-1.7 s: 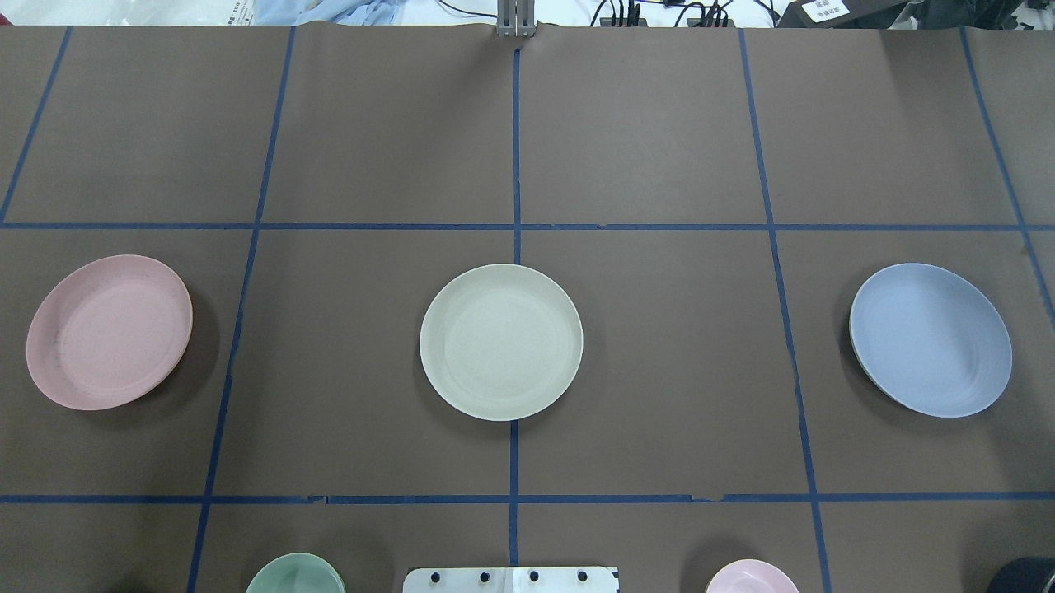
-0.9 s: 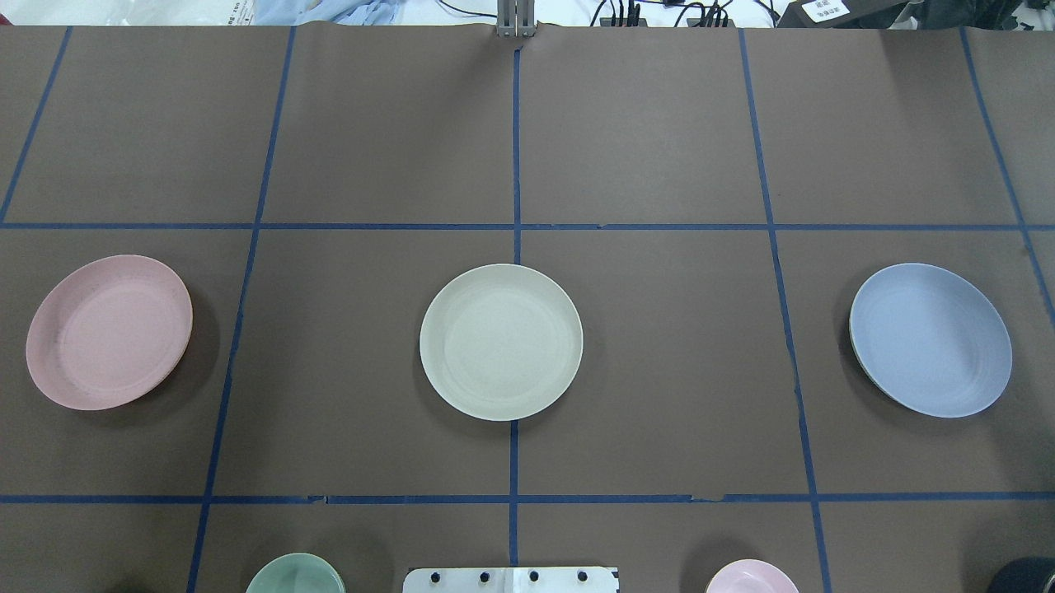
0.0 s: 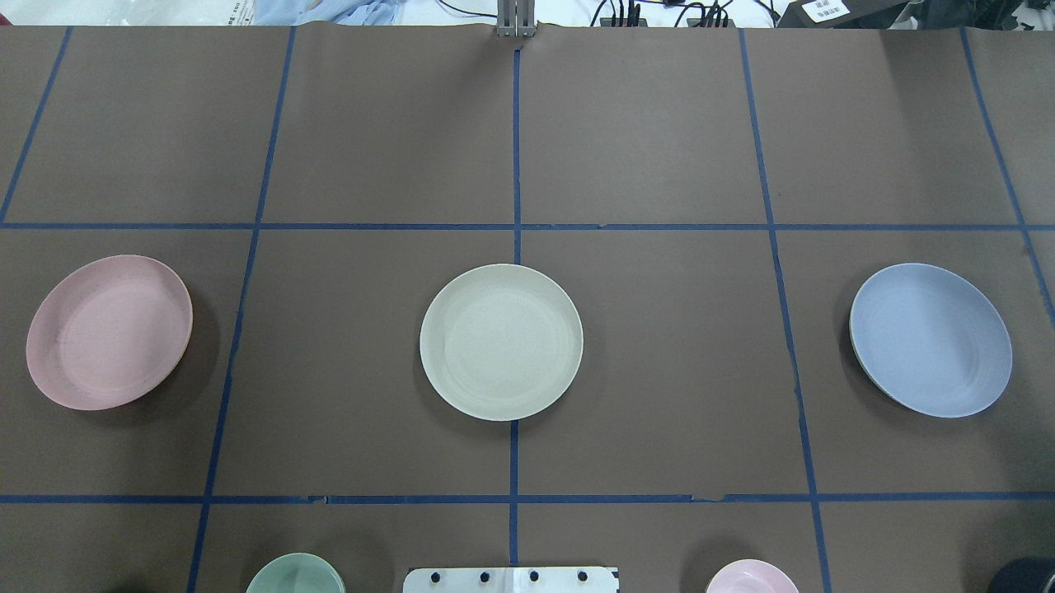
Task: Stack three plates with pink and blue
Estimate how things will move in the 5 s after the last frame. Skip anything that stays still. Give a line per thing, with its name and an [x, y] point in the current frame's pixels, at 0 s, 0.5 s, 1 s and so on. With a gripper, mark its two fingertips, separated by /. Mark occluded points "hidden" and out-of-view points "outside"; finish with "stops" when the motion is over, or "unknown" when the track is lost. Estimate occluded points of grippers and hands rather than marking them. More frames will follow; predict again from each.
pink plate: [109, 333] [109, 333] [109, 333] [120, 337] [186, 332] [289, 320] [392, 308] [492, 331] [506, 343] stops
robot's left gripper: outside outside/[37, 264] [37, 299]/[83, 310] [64, 311]/[83, 316] [91, 313]/[93, 314] [146, 267]/[148, 268] [304, 276]/[306, 276] [418, 318]/[421, 318] [415, 315]/[441, 315] [283, 255]/[337, 272] [237, 250]/[289, 271]
robot's right gripper: outside outside outside outside outside outside outside outside outside outside [982, 303]/[1035, 295]

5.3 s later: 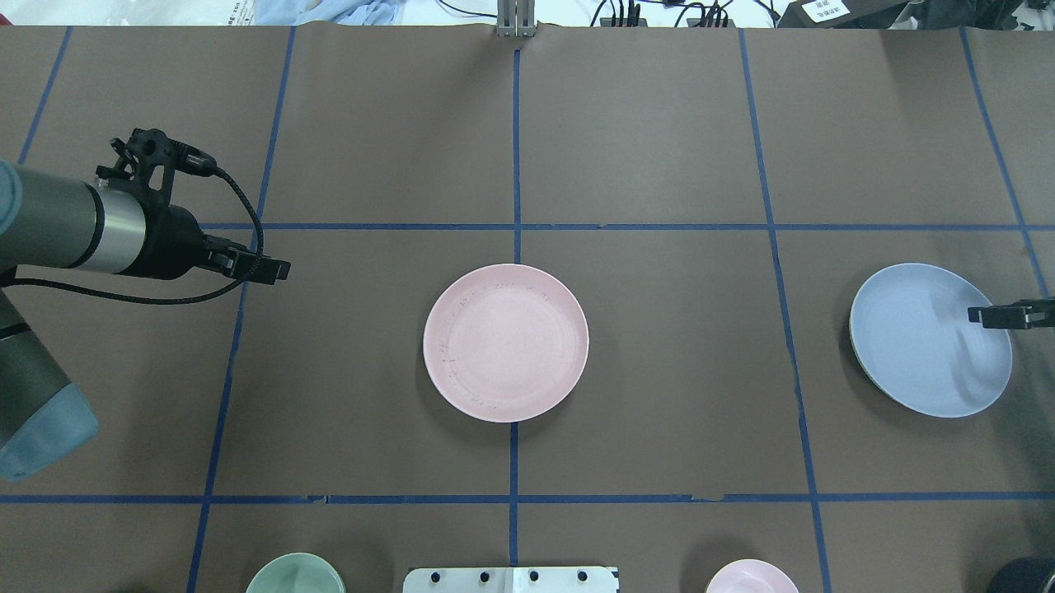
blue plate: [931, 339] [921, 338] [870, 310] [748, 252] [614, 228] [565, 277] [517, 325] [503, 339] stops
robot's left gripper: [235, 250]/[288, 271] [234, 249]/[287, 270] [212, 234]/[265, 258] [21, 146]/[74, 190] outside outside outside outside outside outside outside
robot's right gripper: [969, 315]/[1017, 308] [975, 313]/[984, 312] [942, 297]/[945, 297] [834, 228]/[837, 228] [656, 226]/[659, 227] [575, 308]/[578, 309] [565, 311]/[604, 314] [674, 211]/[741, 208] [910, 166]/[973, 152] outside outside

